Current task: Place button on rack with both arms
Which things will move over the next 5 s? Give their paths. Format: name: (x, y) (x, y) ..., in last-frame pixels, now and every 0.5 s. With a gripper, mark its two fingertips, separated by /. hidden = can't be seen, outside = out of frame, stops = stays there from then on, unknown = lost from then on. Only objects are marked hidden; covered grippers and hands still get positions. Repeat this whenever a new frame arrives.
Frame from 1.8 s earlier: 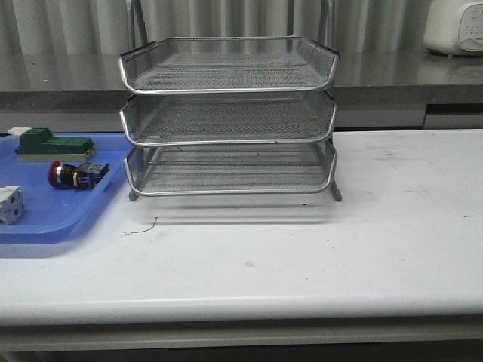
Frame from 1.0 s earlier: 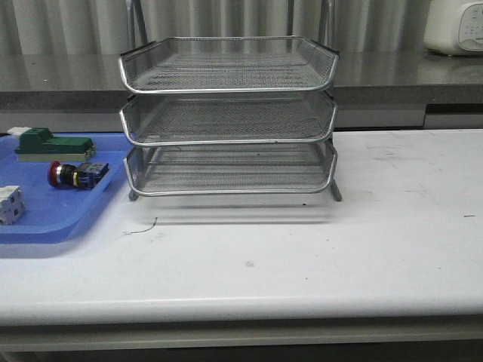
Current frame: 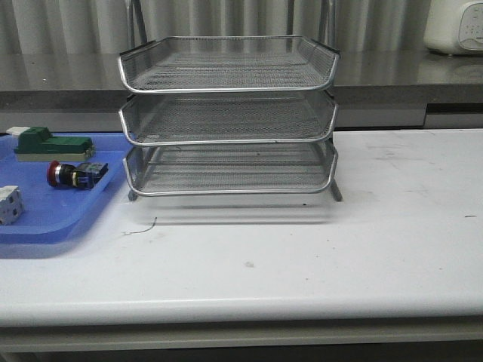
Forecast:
middle silver mesh tray: (228, 118) (228, 118) (228, 118) (228, 118) (228, 118) (228, 118) (228, 118) (228, 118) (227, 118) (225, 120) (225, 132)
robot's right gripper: outside outside outside outside (404, 98)/(462, 129) (331, 91)/(371, 124) (313, 112)/(338, 138) (314, 108)/(336, 132) (311, 119)/(321, 130) (312, 125)/(318, 131) (322, 146)/(328, 152)

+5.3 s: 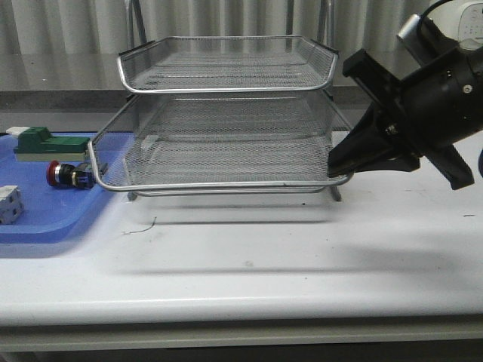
middle silver mesh tray: (225, 141) (225, 154) stops
robot's left gripper: outside outside outside outside outside outside outside outside outside/(10, 104) (38, 138)/(56, 155) (68, 165)/(84, 182)
robot's right gripper: (333, 163)/(339, 169) (346, 183)/(356, 193) (332, 85)/(374, 129) (450, 18)/(463, 22) outside outside outside stops

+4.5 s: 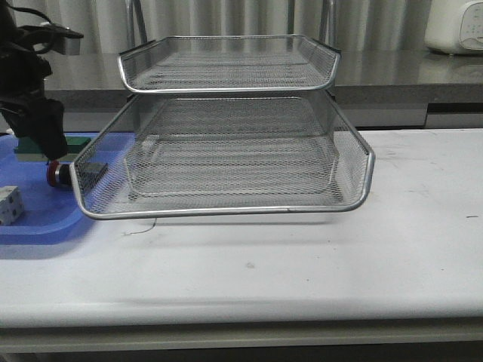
red push button switch: (78, 175) (76, 176) (74, 176) (69, 176) (50, 174) (26, 99) (13, 23) (158, 58) (217, 128) (226, 149) (226, 152)
robot's left gripper: (36, 135)/(55, 153) (66, 165)/(82, 182) (80, 171)/(96, 188) (84, 178)/(92, 187) (63, 179)/(72, 186) (19, 98)/(31, 103) outside/(12, 18) (170, 51)/(184, 55) (240, 130)/(254, 139) (240, 142)/(259, 154) (238, 125)/(262, 139)

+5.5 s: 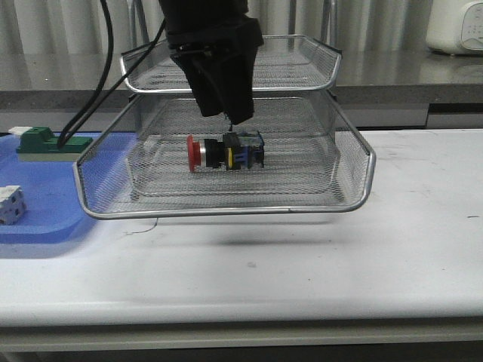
robot's left gripper: (231, 109)/(249, 116) (196, 43)/(196, 43) outside outside stops

